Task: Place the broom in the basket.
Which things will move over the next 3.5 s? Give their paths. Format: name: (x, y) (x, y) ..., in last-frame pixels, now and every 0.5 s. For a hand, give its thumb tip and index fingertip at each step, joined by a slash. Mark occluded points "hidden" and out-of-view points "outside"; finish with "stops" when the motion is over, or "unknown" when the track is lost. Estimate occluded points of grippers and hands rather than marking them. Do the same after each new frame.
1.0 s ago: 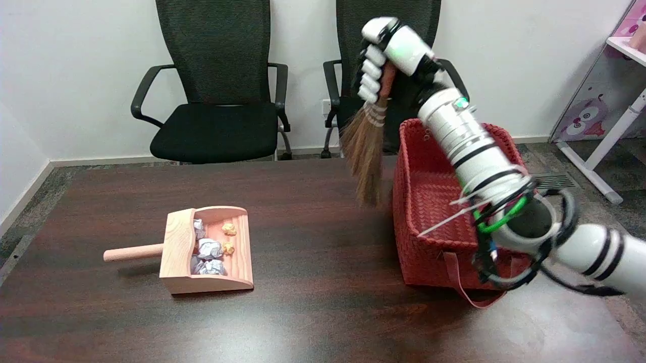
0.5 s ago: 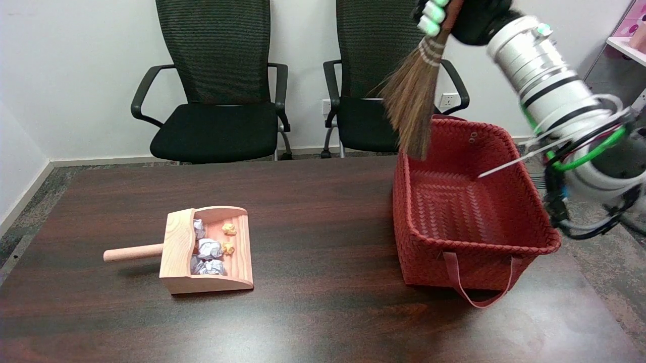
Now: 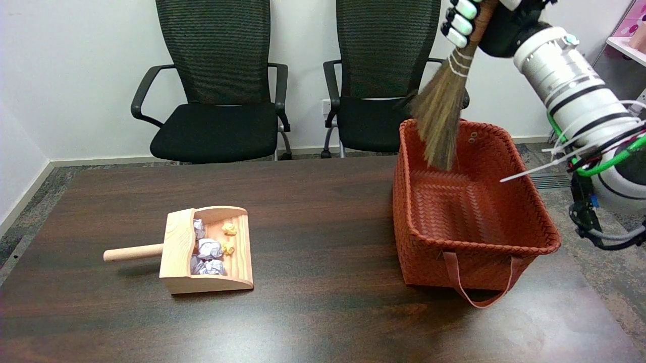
straw hand broom: (448, 87) (467, 126) (457, 169) (443, 189) (433, 189) (424, 189) stops
five-fingered robot hand: (476, 0)/(473, 11) (483, 29)/(489, 48) (466, 83)/(471, 103) (442, 116)/(446, 131) (425, 126)/(419, 131) (408, 135)/(391, 130) (402, 128)/(385, 112) (413, 92)/(415, 67)

